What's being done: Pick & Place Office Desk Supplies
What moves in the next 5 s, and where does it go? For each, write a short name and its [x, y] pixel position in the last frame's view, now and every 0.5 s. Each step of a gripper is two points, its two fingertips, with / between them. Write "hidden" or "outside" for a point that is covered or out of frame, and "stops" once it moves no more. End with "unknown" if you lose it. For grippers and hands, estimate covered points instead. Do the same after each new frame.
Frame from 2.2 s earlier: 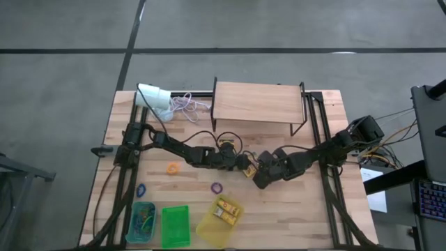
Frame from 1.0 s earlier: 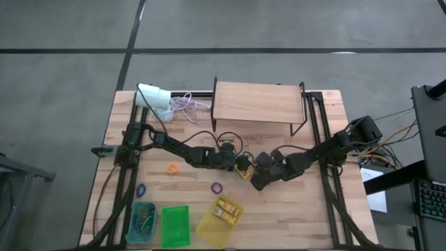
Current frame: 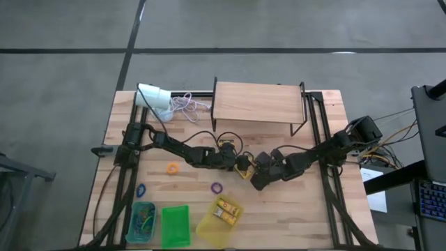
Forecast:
robot's left gripper: [239, 162]/[250, 162] [239, 162]/[250, 162] [239, 162]/[250, 162] [239, 162]/[251, 162] [241, 162]/[248, 162] [242, 162]/[246, 162] [242, 162]/[246, 162] [242, 162]/[246, 162] [242, 162]/[246, 162] [242, 161]/[246, 162] [245, 153]/[249, 155]
robot's right gripper: [255, 169]/[256, 168] [255, 169]/[256, 168] [255, 169]/[256, 168] [255, 169]/[256, 167] [255, 169]/[256, 168] [255, 169]/[256, 167] [255, 169]/[256, 167] [264, 161]/[265, 160] [279, 158]/[280, 156] stops

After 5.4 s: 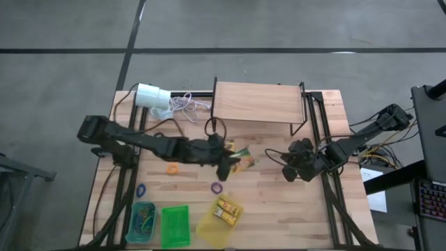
yellow and green crayon box: [240, 160] [226, 186] [217, 191] [215, 201] [217, 208] [220, 208] [223, 212] [222, 213] [222, 215] [219, 221] [217, 227]
robot's left gripper: [238, 154]/[241, 159] [226, 183]/[225, 190] [216, 187]/[215, 194] [216, 194]/[215, 201] [218, 203]/[216, 210] [221, 206]/[219, 213] [226, 211]/[224, 218] [227, 213]/[225, 220] [226, 212]/[225, 219] [228, 212]/[225, 224] [230, 208]/[229, 220]

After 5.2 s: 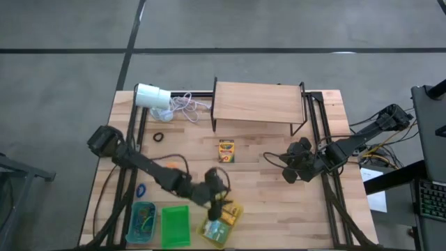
robot's left gripper: [231, 192]/[232, 204] [227, 158]/[230, 168] [224, 157]/[230, 162] [215, 151]/[222, 155] [211, 146]/[217, 149] [219, 147]/[223, 151] [211, 149]/[215, 151] [213, 148]/[218, 149] [214, 146]/[219, 148] [217, 148]/[222, 149] [218, 148]/[222, 150]
robot's right gripper: [280, 158]/[281, 156] [280, 158]/[281, 156] [280, 158]/[281, 157] [280, 158]/[281, 157] [279, 158]/[280, 157] [258, 149]/[259, 147] [236, 151]/[237, 149] [231, 147]/[231, 146] [231, 151]/[232, 149] stops

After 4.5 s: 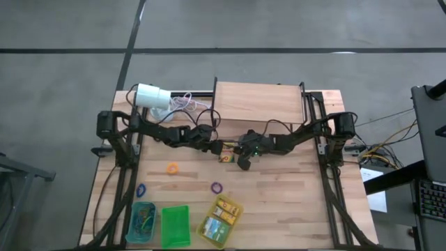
robot's left gripper: [217, 148]/[222, 149] [218, 148]/[222, 150] [219, 150]/[224, 152] [219, 150]/[224, 152] [220, 150]/[225, 151] [225, 152]/[229, 153] stops
robot's right gripper: [233, 151]/[233, 150] [232, 151]/[233, 150] [232, 152]/[233, 150] [233, 153]/[234, 152] [235, 153]/[236, 152] [235, 153]/[235, 151] [234, 153]/[235, 151] [234, 153]/[235, 151] [236, 150]/[237, 148] [248, 155]/[248, 153] [260, 165]/[259, 163]

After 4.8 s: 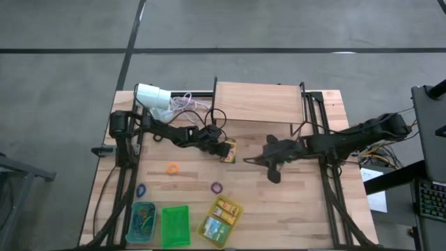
yellow Crayola crayon box: [229, 151] [229, 151] [226, 160] [224, 169] [222, 178] [219, 189] [216, 201] [214, 211] [215, 217] stops
robot's left gripper: [226, 153]/[227, 153] [226, 152]/[227, 153] [229, 149]/[230, 150] [217, 166]/[217, 168] [218, 178]/[217, 180] [218, 188]/[219, 190] [217, 193]/[218, 195] [211, 208]/[213, 210] [217, 210]/[219, 211] stops
robot's right gripper: [254, 163]/[254, 161] [267, 160]/[267, 158] stops

